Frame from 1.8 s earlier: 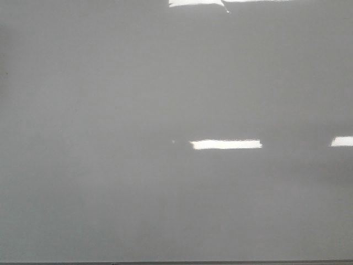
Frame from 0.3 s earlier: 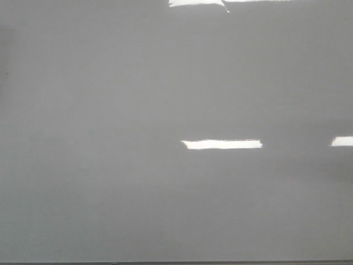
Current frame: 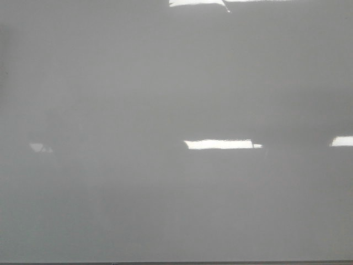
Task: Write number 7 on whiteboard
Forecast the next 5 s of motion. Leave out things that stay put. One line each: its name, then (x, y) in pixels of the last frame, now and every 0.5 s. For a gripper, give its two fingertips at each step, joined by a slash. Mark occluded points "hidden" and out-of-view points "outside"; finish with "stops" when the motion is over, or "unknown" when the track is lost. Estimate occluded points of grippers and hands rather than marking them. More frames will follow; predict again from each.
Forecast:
black marker with taped red piece: hidden hidden hidden hidden hidden hidden hidden hidden (49, 36) (102, 67) (141, 87)
left gripper: outside outside outside outside outside outside outside outside (35, 78)/(46, 65) (76, 114)/(91, 101) (110, 138)/(126, 125)
right gripper: outside outside outside outside outside outside outside outside outside (340, 107)/(334, 72) (275, 108)/(274, 68)

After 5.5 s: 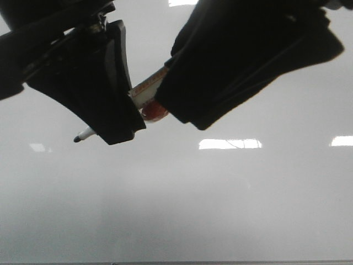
black marker with taped red piece: (150, 88) (160, 89) (220, 79) (298, 55) (304, 19) (266, 4) (232, 13) (239, 44) (246, 51) (257, 37) (268, 26)
left gripper: (121, 140)/(138, 126) (121, 142)/(138, 129) outside outside outside outside outside outside outside outside (222, 93)/(243, 62)
right gripper: (171, 109)/(178, 62) (187, 81)/(180, 60) (248, 67)/(241, 49) outside outside outside (251, 9)/(248, 3) (255, 38)/(251, 29) (268, 41)/(261, 30) outside outside

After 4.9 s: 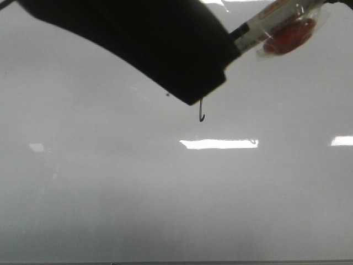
black marker with taped red piece: (268, 26) (269, 27) (212, 23) (155, 19) (48, 7) hidden hidden hidden hidden hidden hidden
left gripper: (208, 91)/(229, 60) (265, 100)/(287, 69) (207, 81)/(224, 57) (148, 62)/(161, 44) outside outside outside outside outside outside outside

